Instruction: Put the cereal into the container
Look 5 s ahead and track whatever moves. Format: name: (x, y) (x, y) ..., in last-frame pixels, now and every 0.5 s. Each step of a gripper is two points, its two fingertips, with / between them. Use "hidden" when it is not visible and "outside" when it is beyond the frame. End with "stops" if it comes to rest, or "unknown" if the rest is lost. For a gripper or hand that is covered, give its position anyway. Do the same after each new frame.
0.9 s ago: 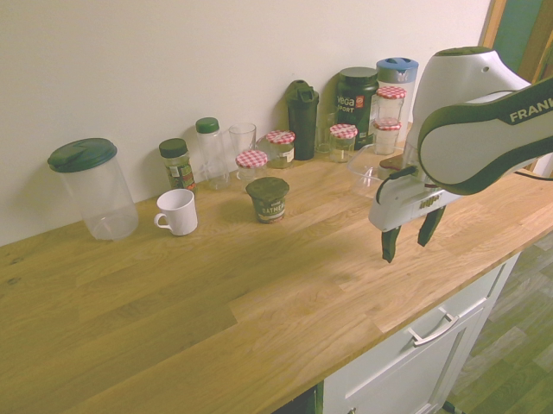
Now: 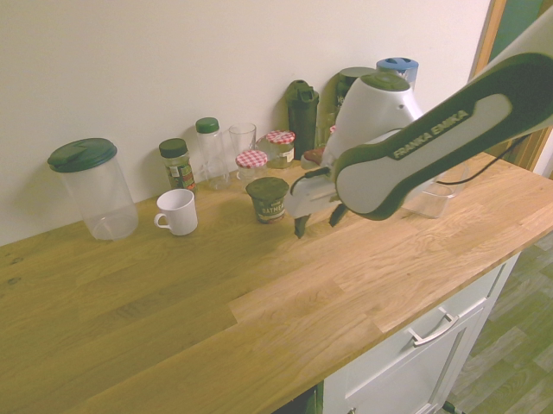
dark oatmeal cereal cup: (269, 200) (267, 200) (262, 199) (269, 191) (298, 157) (331, 131) (379, 138) (394, 157) (388, 170) stops
robot gripper: (299, 237)/(332, 225) (258, 222)/(289, 210) (252, 216)/(282, 204) (260, 207)/(286, 196) (289, 171)/(315, 161) (321, 143)/(348, 133) (368, 149)/(395, 141) (382, 166)/(410, 160) (376, 177)/(405, 172) (372, 176)/(403, 171) (372, 172)/(405, 171)

